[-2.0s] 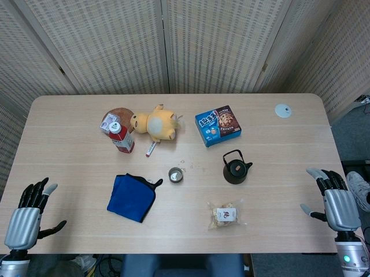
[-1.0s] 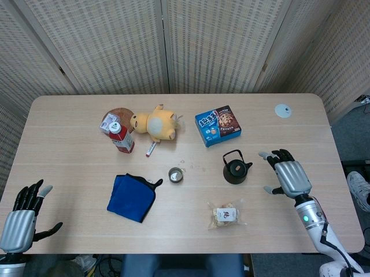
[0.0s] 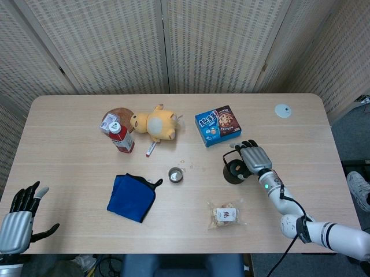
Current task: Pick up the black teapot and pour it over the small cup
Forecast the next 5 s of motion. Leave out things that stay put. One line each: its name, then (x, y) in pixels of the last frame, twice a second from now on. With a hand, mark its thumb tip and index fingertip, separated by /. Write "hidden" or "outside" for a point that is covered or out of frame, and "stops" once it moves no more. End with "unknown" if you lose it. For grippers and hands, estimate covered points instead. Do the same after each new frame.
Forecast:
left robot hand: (59, 224)/(48, 188) (59, 224)/(48, 188) (55, 225)/(43, 188) (52, 226)/(40, 190) (50, 227)/(37, 191) stops
right robot hand: (238, 177)/(230, 145) (238, 178)/(230, 147) (227, 180)/(216, 150) (222, 175)/(208, 147) (223, 178)/(210, 149) (232, 180)/(220, 149) (245, 192)/(229, 156) (238, 191)/(223, 155) (238, 191)/(224, 156) (243, 188)/(234, 154) (255, 179)/(246, 144)

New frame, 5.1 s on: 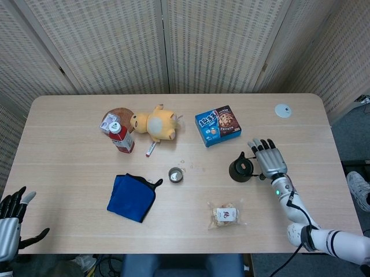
black teapot: (242, 168) (243, 165) (243, 164) (243, 164) (243, 164) (243, 164) (242, 162) (241, 160) stops
right robot hand: (257, 178)/(248, 143) (260, 168)/(252, 133) (269, 175)/(259, 139) (278, 193)/(268, 157) (275, 204)/(266, 168) (268, 200)/(260, 166) (263, 193)/(258, 161) (262, 183)/(258, 154) (268, 182)/(265, 147) (262, 174)/(260, 140) (249, 165)/(249, 132)

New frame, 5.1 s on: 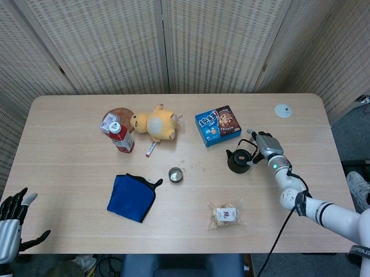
black teapot: (240, 159) (238, 162) (238, 164) (238, 165) (239, 165) (241, 166) (245, 167) stops
right robot hand: (247, 163)/(247, 131) (243, 165)/(243, 132) (242, 173)/(238, 137) (233, 182)/(223, 148) (230, 189)/(217, 163) (235, 191)/(222, 170) (242, 193)/(229, 174) (251, 193)/(238, 171) (258, 195)/(247, 171) (250, 196)/(243, 173) (244, 194)/(247, 174)

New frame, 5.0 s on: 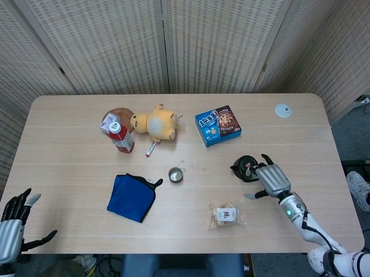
black teapot: (245, 168) (245, 168) (245, 169) (245, 169) (246, 171) (247, 174) (246, 181) (241, 180) (239, 180) (235, 177) (227, 171)
right robot hand: (245, 194)/(247, 174) (243, 194)/(246, 175) (242, 196)/(245, 176) (242, 199)/(245, 177) (247, 202)/(247, 181) (251, 197)/(251, 187) (244, 186)/(250, 179) (235, 184)/(247, 176) (233, 180)/(246, 177) (230, 174)/(241, 175) (220, 168)/(231, 169)

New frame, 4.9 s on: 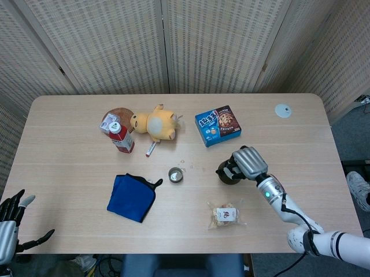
black teapot: (230, 171) (214, 168) (200, 164) (195, 162) (191, 160) (191, 158) (190, 156) stops
left robot hand: (54, 230)/(35, 196) (52, 231)/(32, 197) (49, 233)/(28, 200) (47, 235)/(25, 202) (46, 236)/(24, 203) stops
right robot hand: (224, 168)/(235, 170) (206, 165)/(216, 166) (190, 164)/(198, 164) (182, 165)/(189, 163) (176, 167)/(183, 164) (174, 169)/(181, 165) (172, 171)/(180, 166) stops

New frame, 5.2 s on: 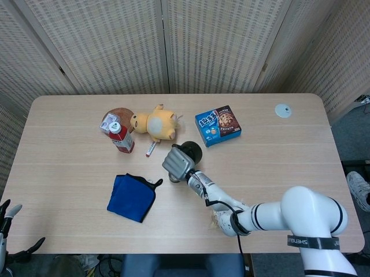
black teapot: (190, 154) (191, 157) (200, 162) (224, 166) (228, 172) (235, 172) (239, 174) stops
left robot hand: (45, 238)/(22, 205) (46, 238)/(23, 205) (49, 236)/(27, 202) (58, 234)/(38, 199) (60, 233)/(40, 198) (61, 233)/(43, 198) (63, 233)/(44, 198) (61, 233)/(42, 198) (62, 231)/(43, 196) (67, 228)/(50, 192) (71, 226)/(55, 189)
right robot hand: (172, 172)/(179, 166) (175, 170)/(182, 165) (189, 166)/(196, 164) (217, 167)/(225, 166) (226, 174)/(234, 169) (231, 177)/(240, 169) (235, 180)/(242, 172) (235, 181)/(240, 171) (241, 178)/(242, 157) (266, 181)/(271, 145) (291, 193)/(304, 154)

